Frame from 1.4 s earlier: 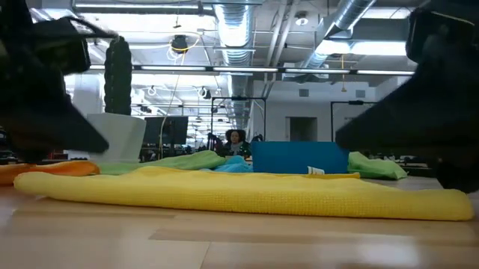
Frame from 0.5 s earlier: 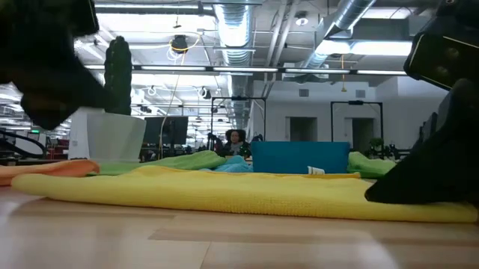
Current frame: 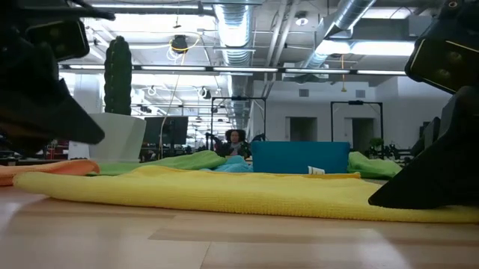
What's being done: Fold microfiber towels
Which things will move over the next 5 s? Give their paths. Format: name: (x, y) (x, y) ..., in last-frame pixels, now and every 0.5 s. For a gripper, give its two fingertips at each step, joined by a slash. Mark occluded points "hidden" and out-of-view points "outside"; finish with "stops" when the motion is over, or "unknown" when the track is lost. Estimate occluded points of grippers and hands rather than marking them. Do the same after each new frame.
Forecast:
robot's left gripper: (99, 139)/(99, 139) (81, 183)/(81, 183) (78, 192)/(78, 192) (85, 191)/(85, 191) (120, 113)/(120, 113) (111, 170)/(111, 170) (108, 215)/(108, 215) (110, 217)/(110, 217) (115, 213)/(115, 213) stops
robot's right gripper: (383, 243)/(382, 243) (382, 242)/(381, 242) (321, 126)/(321, 127) (219, 165)/(220, 165) (231, 225)/(232, 224) (226, 218)/(228, 218) (219, 142)/(221, 143) (258, 234)/(259, 234) (293, 129)/(293, 130) (396, 205)/(396, 206) (416, 216)/(416, 216)

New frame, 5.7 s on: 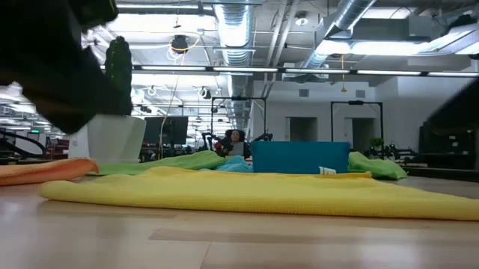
yellow microfiber towel: (261, 193) (261, 193) (263, 193) (265, 193) (264, 193) (269, 187) (275, 180) (272, 172) (259, 161) (248, 156) (245, 155)
robot's left gripper: (127, 112)/(127, 112) (259, 69)/(259, 69) (302, 195)/(302, 195) (338, 132)/(338, 132) (318, 198)/(318, 198) (308, 211)/(308, 211) (296, 213)/(296, 213) (222, 178)/(222, 178) (199, 203)/(199, 203) (201, 201)/(201, 201) (173, 97)/(173, 97)
robot's right gripper: (430, 133)/(429, 135) (454, 197)/(439, 197) outside/(464, 215) outside/(469, 220) (473, 227)/(453, 219) (450, 204)/(446, 203) (316, 121)/(316, 122) (317, 105)/(317, 106) (228, 99)/(228, 100) (208, 105)/(208, 105) (206, 104)/(206, 105)

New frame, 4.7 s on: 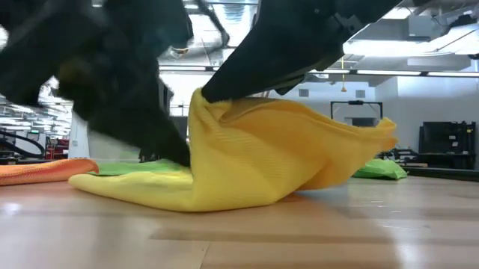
yellow microfiber towel: (245, 155) (244, 155) (228, 153) (221, 160) (215, 166) (211, 170) (212, 171) (214, 172) (217, 173) (221, 174) (223, 175)
robot's left gripper: (198, 169)/(198, 169) (121, 131)/(121, 131) (118, 186)/(118, 186) (143, 180)/(143, 180) (149, 176)/(149, 176) (158, 171)/(158, 171) (127, 158)/(127, 158) (154, 189)/(154, 189) (163, 187)/(163, 187) (173, 158)/(173, 158) (132, 75)/(132, 75)
robot's right gripper: (206, 104)/(207, 105) (204, 105)/(205, 106) (187, 96)/(188, 97) (141, 135)/(142, 136) (132, 146)/(133, 147) (130, 142)/(131, 143) (131, 144)/(132, 145) (130, 142)/(131, 142) (133, 150)/(134, 151) (138, 185)/(140, 185) (140, 185)/(144, 186)

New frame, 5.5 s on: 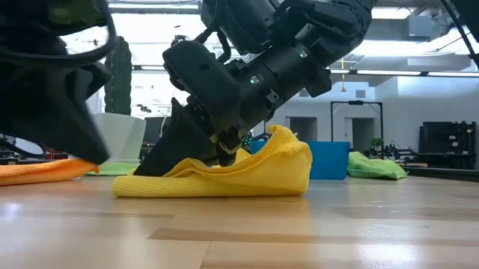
yellow microfiber towel: (225, 175) (225, 175) (222, 174) (213, 170) (211, 170) (211, 169) (212, 170) (209, 172) (208, 171) (195, 175) (187, 178)
robot's left gripper: (108, 161)/(108, 161) (138, 174)/(138, 174) (130, 194)/(130, 194) (110, 204)/(110, 204) (102, 209)/(102, 209) (100, 210)/(100, 210) (100, 211)/(100, 211) (93, 215)/(93, 215) (91, 215)/(91, 215) (93, 210)/(93, 210) (120, 117)/(120, 117)
robot's right gripper: (141, 185)/(145, 186) (141, 185)/(145, 186) (141, 184)/(146, 186) (178, 126)/(185, 133) (313, 70)/(289, 80) (295, 166)/(269, 153) (287, 161)/(285, 160) (283, 169)/(282, 169) (280, 157)/(280, 157) (271, 159)/(273, 160) (246, 140)/(252, 146)

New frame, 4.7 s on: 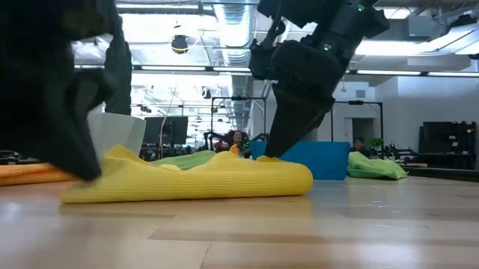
yellow microfiber towel: (187, 178) (187, 178) (192, 179) (214, 186) (224, 190) (225, 191) (229, 192) (235, 193) (235, 196) stops
robot's left gripper: (95, 181)/(95, 181) (128, 57)/(128, 57) (126, 156)/(126, 156) (149, 193)/(149, 193) (229, 148)/(229, 148) (174, 139)/(174, 139) (141, 201)/(141, 201) (147, 203)/(147, 203) (150, 203)/(150, 203) (155, 199)/(155, 199) (171, 125)/(171, 125)
robot's right gripper: (268, 159)/(272, 160) (230, 113)/(236, 125) (232, 81)/(236, 101) (278, 87)/(282, 110) (344, 60)/(336, 100) (215, 63)/(236, 97) (193, 97)/(216, 120) (242, 69)/(255, 84) (263, 174)/(265, 175) (235, 205)/(238, 207) (267, 128)/(269, 130)

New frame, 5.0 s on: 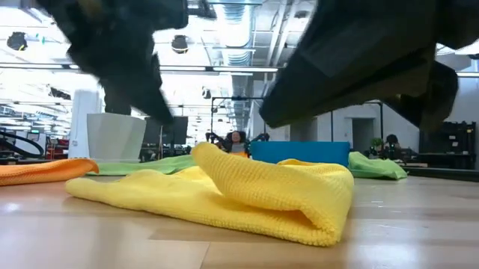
yellow microfiber towel: (232, 196) (232, 196) (231, 195) (225, 194) (216, 193) (211, 193) (205, 191) (202, 192) (202, 194) stops
robot's left gripper: (171, 125)/(171, 125) (225, 76)/(225, 76) (223, 106)/(223, 106) (234, 108)/(234, 108) (191, 173)/(191, 173) (157, 207)/(157, 207) (149, 211)/(149, 211) (165, 106)/(165, 106) (176, 125)/(176, 125) (152, 239)/(152, 239) (200, 49)/(200, 49)
robot's right gripper: (267, 128)/(269, 130) (331, 152)/(333, 153) (297, 177)/(299, 178) (274, 200)/(276, 201) (273, 202)/(275, 203) (264, 138)/(266, 140) (260, 186)/(261, 186) (255, 181)/(258, 181) (262, 151)/(264, 152) (281, 194)/(282, 195) (265, 143)/(267, 144)

